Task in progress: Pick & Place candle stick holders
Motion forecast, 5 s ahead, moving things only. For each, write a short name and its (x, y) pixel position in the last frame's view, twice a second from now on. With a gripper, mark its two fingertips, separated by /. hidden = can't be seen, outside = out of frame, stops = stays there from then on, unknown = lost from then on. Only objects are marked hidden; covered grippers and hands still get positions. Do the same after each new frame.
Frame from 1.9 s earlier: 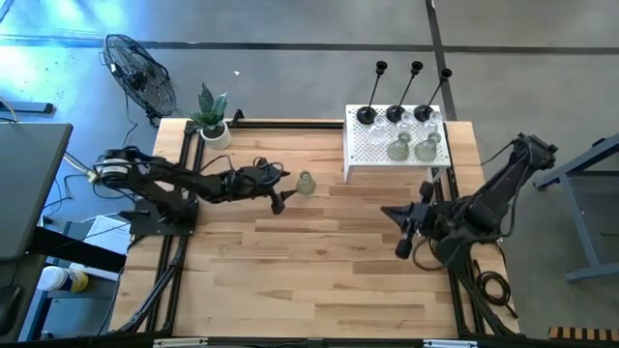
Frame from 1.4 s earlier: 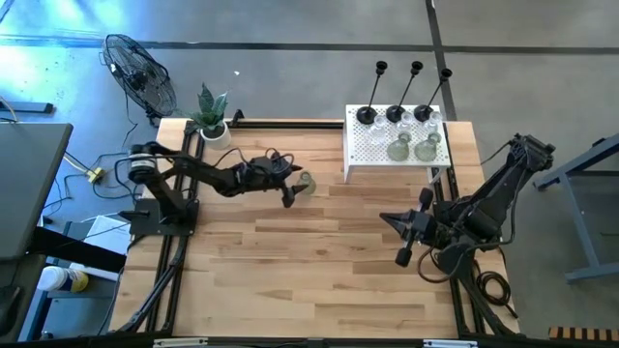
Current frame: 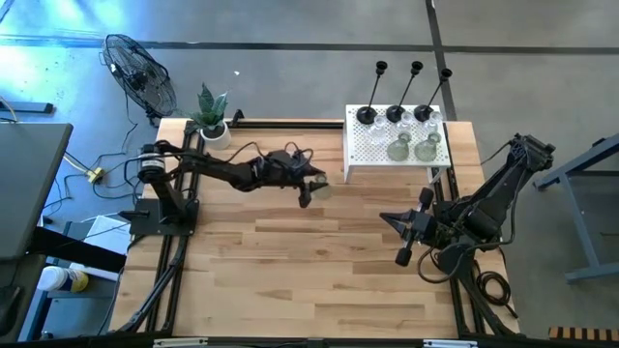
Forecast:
green glass candlestick holder: (321, 187) (339, 205) (338, 206) (338, 206) (338, 206) (338, 206) (338, 206) (338, 206) (345, 192) hidden hidden
robot's left gripper: (325, 173)/(327, 183) (344, 192)/(345, 203) (344, 193)/(346, 207) (333, 190)/(332, 204) (298, 204)/(298, 205) (288, 200)/(288, 201) stops
robot's right gripper: (382, 215)/(382, 215) (381, 217)/(381, 217) (380, 220)/(380, 220) (368, 217)/(368, 217) (355, 211)/(356, 208) (337, 210)/(348, 196) (331, 203)/(344, 189) (330, 204)/(338, 195) (334, 197)/(341, 189) (357, 143)/(366, 136) (371, 142)/(381, 136)

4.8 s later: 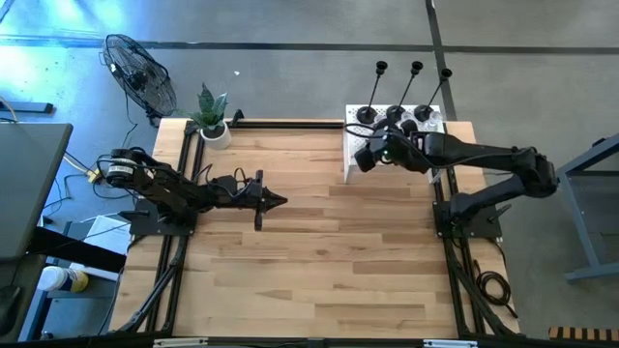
robot's left gripper: (288, 201)/(288, 202) (288, 201)/(288, 201) (288, 201)/(288, 202) (288, 201)/(288, 201) (284, 199)/(285, 200) (265, 196)/(265, 197) (248, 194)/(248, 195) (245, 184)/(245, 185) stops
robot's right gripper: (366, 142)/(375, 136) (371, 141)/(382, 136) (371, 140)/(383, 134) (372, 135)/(386, 127) (375, 136)/(383, 128) (371, 196)/(371, 196) (393, 199)/(393, 199) (392, 188)/(392, 188) (391, 176)/(391, 176) stops

